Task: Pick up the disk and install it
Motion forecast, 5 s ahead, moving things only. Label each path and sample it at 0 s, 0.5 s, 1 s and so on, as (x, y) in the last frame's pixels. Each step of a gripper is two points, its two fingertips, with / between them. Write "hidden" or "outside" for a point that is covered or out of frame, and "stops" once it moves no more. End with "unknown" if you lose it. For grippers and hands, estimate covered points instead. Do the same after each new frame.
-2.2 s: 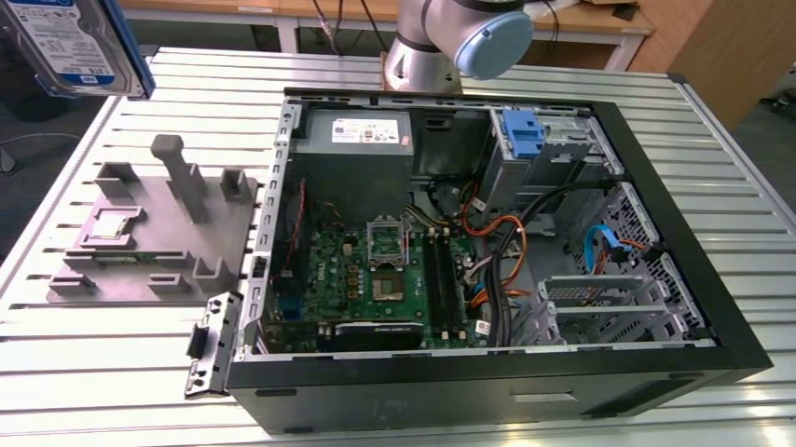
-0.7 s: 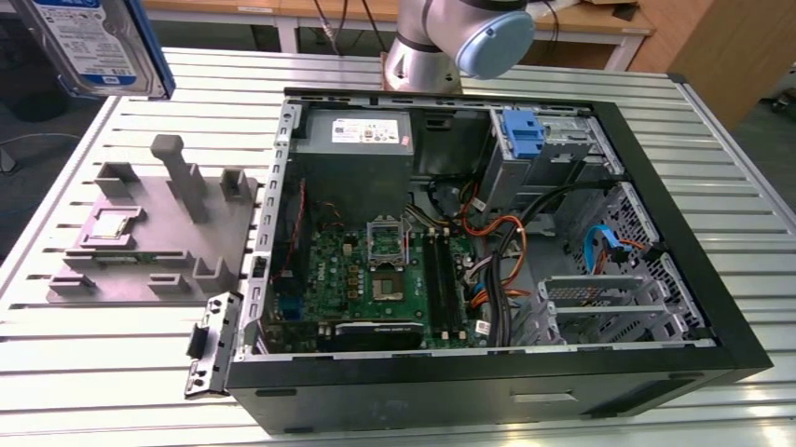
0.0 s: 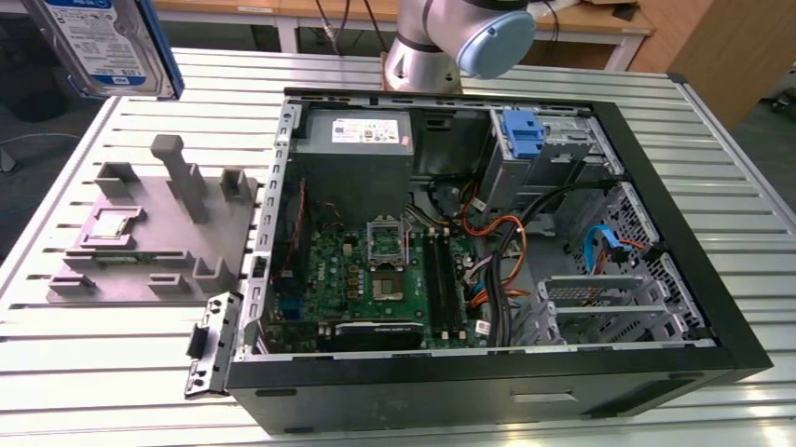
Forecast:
hard disk in blue caddy: (97, 25) (105, 25) (112, 25) (119, 25) (119, 25) (119, 26) (123, 27) (128, 27) (137, 28) (147, 29) (156, 30)
gripper: outside outside outside outside outside outside outside outside/(112, 1) outside/(123, 2) outside/(135, 3) outside/(145, 4)

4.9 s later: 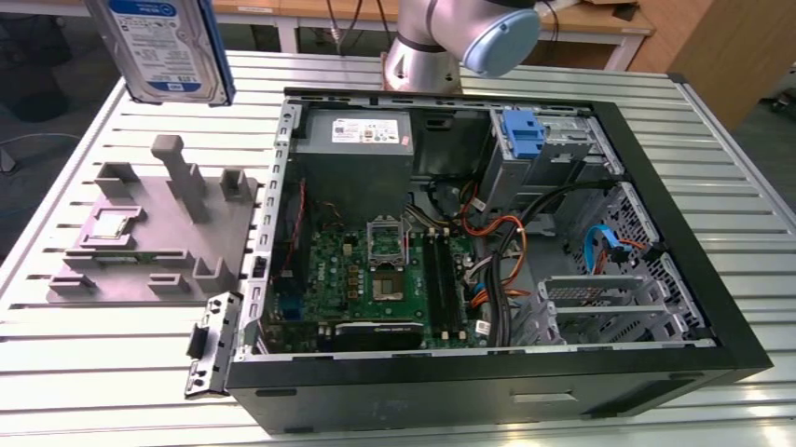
hard disk in blue caddy: (154, 30) (164, 30) (173, 31) (183, 31) (185, 30) (187, 29) (189, 29) (199, 29) (211, 29) (223, 30) (233, 30)
gripper: outside/(143, 3) outside/(154, 4) outside/(166, 5) outside/(174, 6) outside/(173, 3) outside outside outside/(189, 0) outside/(201, 1) outside/(215, 1) outside/(228, 2)

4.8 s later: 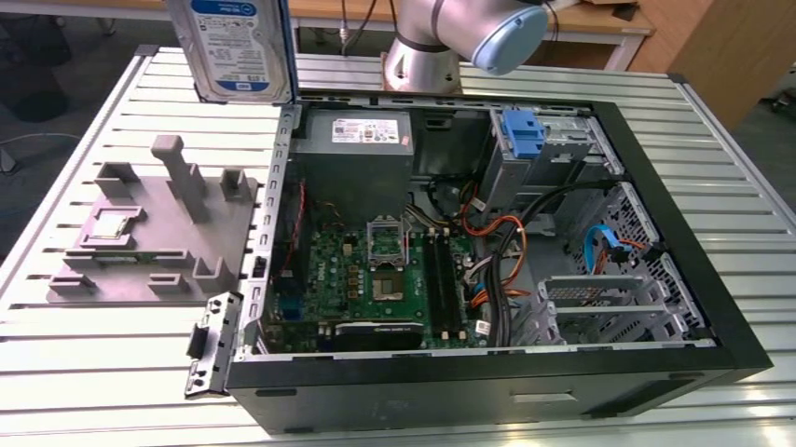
hard disk in blue caddy: (230, 30) (238, 30) (246, 30) (253, 30) (261, 30) (262, 32) (263, 35) (267, 39) (276, 42) (289, 43) (303, 44)
gripper: outside/(223, 1) outside/(236, 2) outside/(249, 3) outside/(257, 3) outside/(257, 1) outside/(258, 3) outside/(259, 7) outside/(263, 10) outside/(272, 12) outside/(285, 13) outside/(301, 14)

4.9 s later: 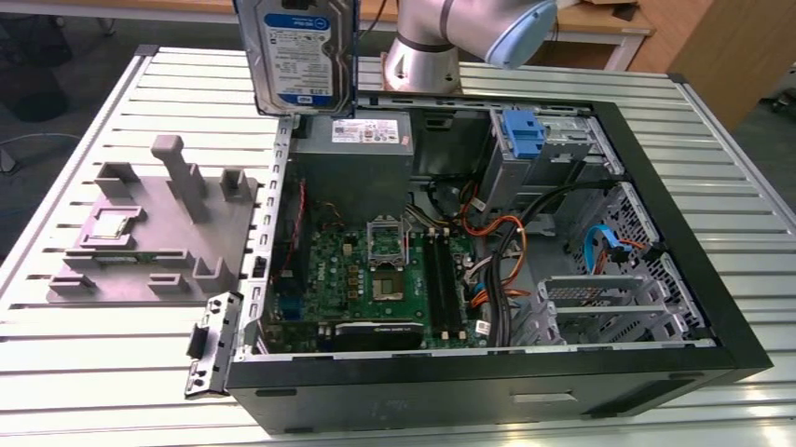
hard disk in blue caddy: (300, 43) (316, 44) (331, 45) (347, 46) (362, 46) (377, 46) (392, 48) (408, 49) (422, 50) (434, 51) (446, 53)
gripper: outside/(297, 14) (317, 1)/(315, 15) (332, 2)/(331, 16) (349, 3)/(348, 17) (365, 3)/(365, 18) (381, 4)/(381, 18) (396, 5)/(397, 19) (411, 6)/(413, 20) (426, 7)/(428, 21) (441, 8)/(444, 22) (454, 8)/(458, 22)

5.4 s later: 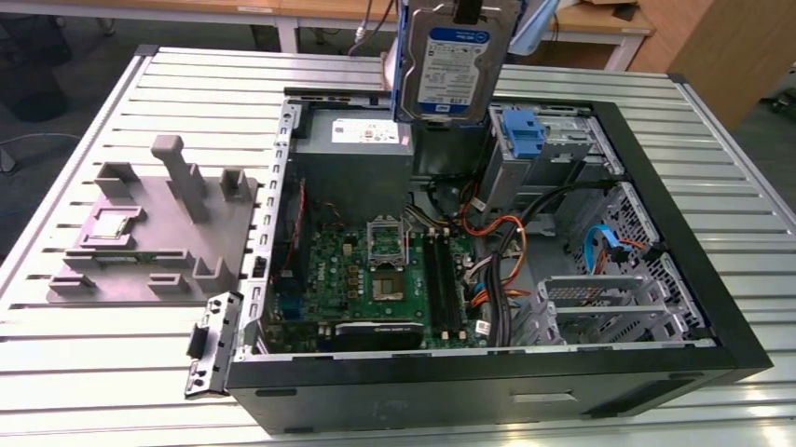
hard disk in blue caddy: (456, 53) (458, 58) (459, 63) (460, 68) (461, 72) (463, 78) (464, 83) (465, 88) (467, 94) (468, 99) (470, 104)
gripper: (459, 10)/(463, 24) (461, 14)/(465, 29) (463, 19)/(467, 34) (465, 24)/(469, 39) (466, 29)/(470, 44) (468, 34)/(472, 50) (470, 39)/(474, 55) (471, 44)/(476, 61) (473, 50)/(478, 67) (475, 55)/(479, 73) (476, 59)/(481, 77)

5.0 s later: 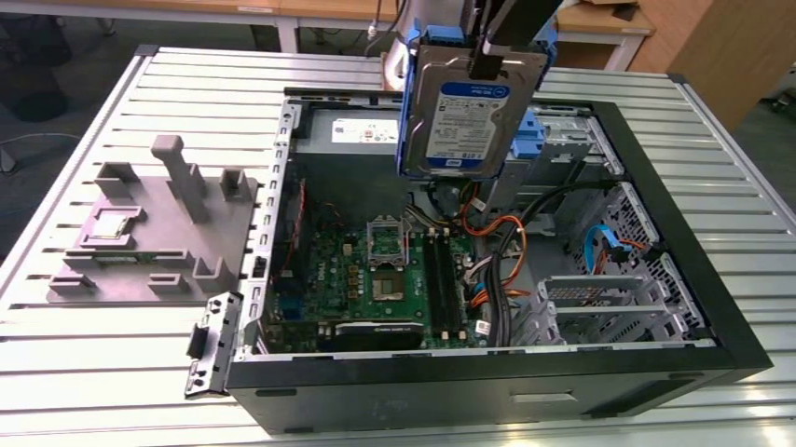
hard disk in blue caddy: (470, 104) (471, 107) (472, 110) (472, 112) (473, 113) (473, 114) (474, 117) (475, 121) (476, 126) (477, 130) (478, 134)
gripper: (476, 59)/(481, 77) (477, 62)/(482, 80) (478, 65)/(483, 84) (479, 68)/(484, 87) (479, 68)/(484, 87) (479, 68)/(484, 87) (480, 71)/(485, 90) (481, 75)/(487, 94) (483, 79)/(488, 99) (484, 84)/(490, 105) (486, 89)/(491, 110)

